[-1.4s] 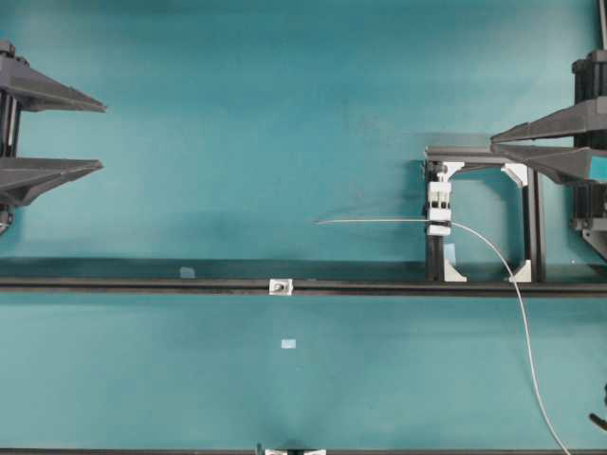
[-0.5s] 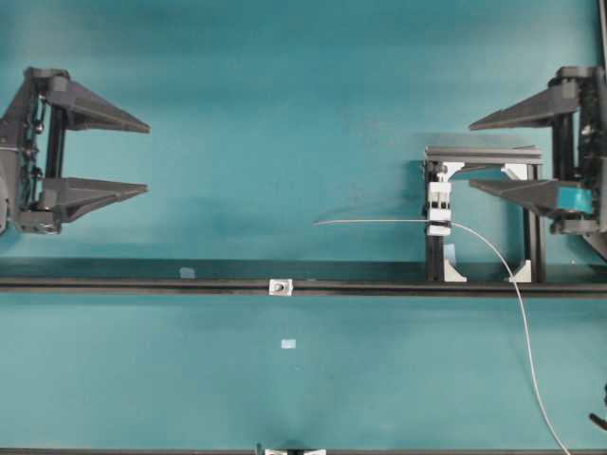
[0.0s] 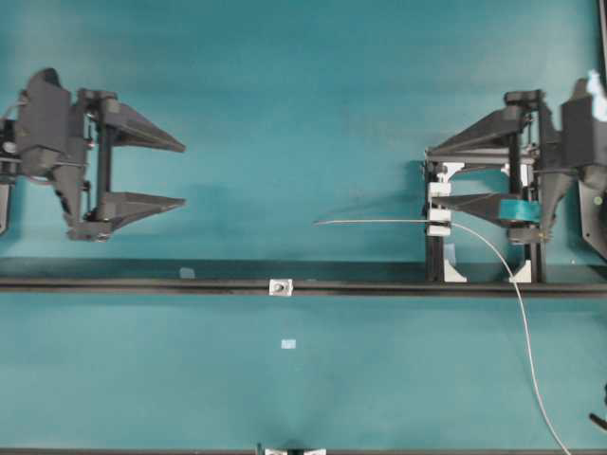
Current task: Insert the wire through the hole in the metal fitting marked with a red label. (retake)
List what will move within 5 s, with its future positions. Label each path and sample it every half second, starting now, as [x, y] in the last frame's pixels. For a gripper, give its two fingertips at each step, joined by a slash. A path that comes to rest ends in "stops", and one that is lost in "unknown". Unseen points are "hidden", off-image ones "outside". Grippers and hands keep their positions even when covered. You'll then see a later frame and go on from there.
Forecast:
thin white wire: [504, 262] [504, 262] [504, 262] [504, 262] [504, 262] [504, 262] [505, 264] [506, 264] [480, 260] [477, 260] [476, 265]
robot's left gripper: [183, 145]/[182, 210] [208, 159]/[208, 219] [219, 164]/[220, 223] [218, 164]/[219, 223] [218, 164]/[219, 222] [218, 159]/[220, 217] [218, 158]/[220, 216] [218, 156]/[221, 214] [218, 137]/[221, 198] [202, 139]/[206, 194] [194, 169]/[192, 224]
robot's right gripper: [443, 204]/[443, 149] [408, 218]/[410, 167] [377, 229]/[381, 180] [356, 233]/[362, 187] [352, 233]/[360, 188] [354, 216]/[357, 200] [356, 209]/[357, 207] [360, 203]/[360, 202] [368, 190]/[368, 188] [373, 189]/[373, 187] [374, 215]/[374, 213]

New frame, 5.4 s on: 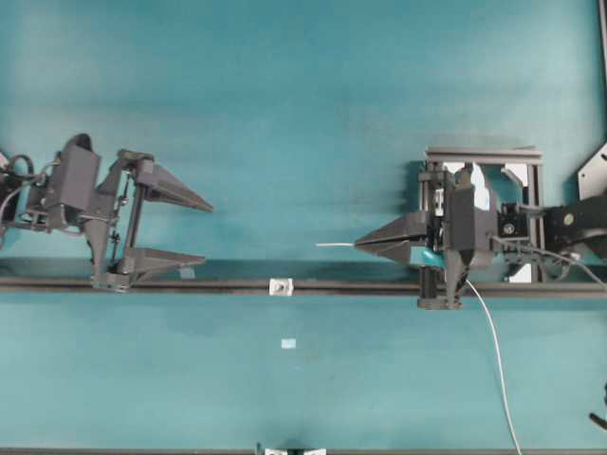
thin white wire: [469, 283] [455, 302] [451, 305] [446, 306] [444, 306] [444, 307] [445, 308] [445, 309] [444, 310] [441, 312] [436, 313]
robot's left gripper: [211, 209]/[202, 264] [241, 246]/[229, 299] [242, 249]/[230, 302] [242, 249]/[230, 302] [243, 249]/[231, 302] [246, 249]/[234, 303] [246, 246]/[235, 300] [245, 248]/[236, 296] [245, 256]/[238, 291] stops
robot's right gripper: [365, 250]/[365, 248] [362, 286]/[362, 284] [352, 286]/[352, 285] [349, 291]/[349, 289] [344, 293]/[344, 291] [344, 293]/[345, 291] [345, 293]/[345, 291] [344, 293]/[344, 291] [343, 294]/[343, 292] [339, 296]/[339, 294] [333, 297]/[333, 296]

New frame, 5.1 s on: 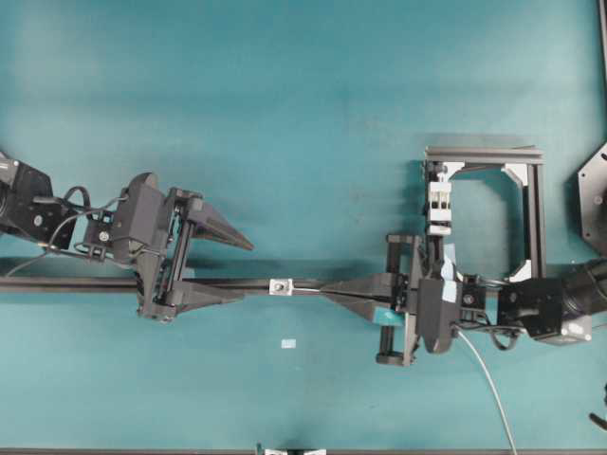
thin white wire: [434, 313] [422, 317] [415, 318] [409, 318] [409, 318] [409, 318] [408, 318] [408, 317] [407, 322] [406, 326] [381, 326]
robot's left gripper: [248, 255]/[242, 291] [249, 254]/[242, 290] [248, 255]/[242, 289] [253, 257]/[247, 291] [258, 260]/[254, 293] [260, 262]/[256, 293] [261, 277]/[261, 281] [261, 279]/[261, 279] [261, 279]/[261, 279] [259, 280]/[259, 280] [209, 274]/[209, 274]
robot's right gripper: [329, 296]/[329, 294] [318, 291]/[319, 289] [307, 289]/[307, 288] [299, 289]/[299, 287] [298, 288]/[299, 286] [298, 288]/[298, 286] [298, 287]/[298, 286] [298, 286]/[299, 284] [299, 288]/[300, 279] [301, 297]/[308, 241] [311, 293]/[318, 237]

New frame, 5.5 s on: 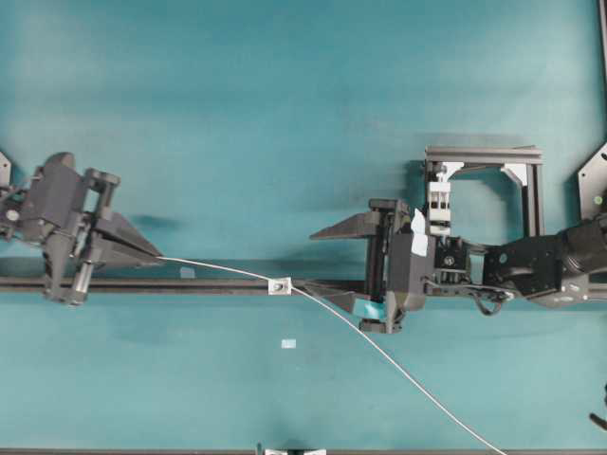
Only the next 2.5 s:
robot's left gripper: [158, 258]/[158, 258] [149, 256]/[149, 256] [152, 254]/[150, 263] [159, 232]/[146, 286] [165, 208]/[156, 263] [168, 182]/[165, 236]
robot's right gripper: [312, 293]/[319, 238] [312, 293]/[319, 238] [312, 294]/[319, 238] [312, 293]/[319, 238] [320, 258]/[331, 203] [325, 245]/[337, 190]

